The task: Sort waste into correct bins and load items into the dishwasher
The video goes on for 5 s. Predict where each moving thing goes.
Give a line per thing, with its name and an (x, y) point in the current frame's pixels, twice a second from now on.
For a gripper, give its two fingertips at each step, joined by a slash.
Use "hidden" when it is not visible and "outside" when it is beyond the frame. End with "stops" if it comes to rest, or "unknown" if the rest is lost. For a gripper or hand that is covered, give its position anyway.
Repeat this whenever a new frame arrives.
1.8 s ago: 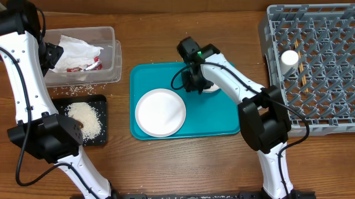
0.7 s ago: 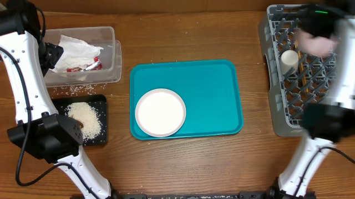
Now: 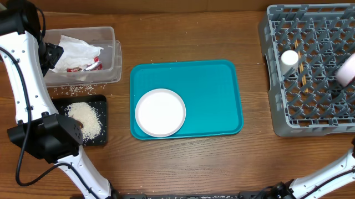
small pink bowl: (351, 71) (351, 73) (353, 76) (353, 83) (350, 95) (346, 104) stops
pale pink plate: (160, 112) (160, 112) (160, 112) (160, 112) (160, 112) (160, 112) (160, 112) (160, 112) (160, 112) (160, 112) (215, 82)
robot's right gripper: outside outside outside outside outside outside (254, 62)/(274, 70) (172, 80)/(198, 74) (175, 104)/(190, 104) (177, 107)/(188, 106) (192, 107)/(192, 107)

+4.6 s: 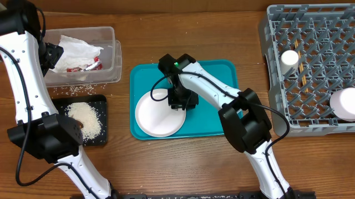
pale pink plate: (160, 112) (228, 75) (296, 38) (346, 13) (339, 20) (328, 28) (330, 25) stops
robot's right gripper: (179, 110)/(188, 109) (199, 95)/(199, 95) (307, 37)/(307, 37) outside outside (335, 33)/outside (352, 40)/outside (301, 84)/(334, 108) (285, 115)/(315, 138) (282, 116)/(312, 138) (276, 111)/(298, 127)

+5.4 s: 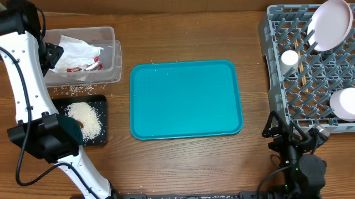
robot's left gripper: (40, 90)/(55, 65) (40, 90)/(55, 65) (40, 90)/(55, 65) (40, 90)/(55, 65) (40, 90)/(55, 65) (40, 90)/(55, 65) (40, 90)/(55, 65) (40, 89)/(59, 65) (59, 98)/(82, 76) (90, 126)/(115, 109) (89, 132)/(113, 116)
robot's right gripper: (272, 111)/(291, 122) (274, 105)/(292, 112) (269, 108)/(294, 113) (267, 109)/(296, 112) (262, 111)/(292, 111) stops

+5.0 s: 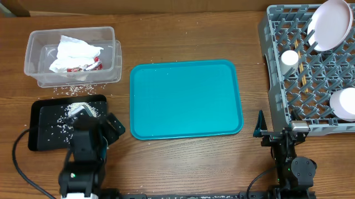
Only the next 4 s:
robot's left gripper: (89, 132)/(113, 116) (99, 124)/(127, 121) (102, 122)/(129, 119) (98, 117)/(126, 116) stops

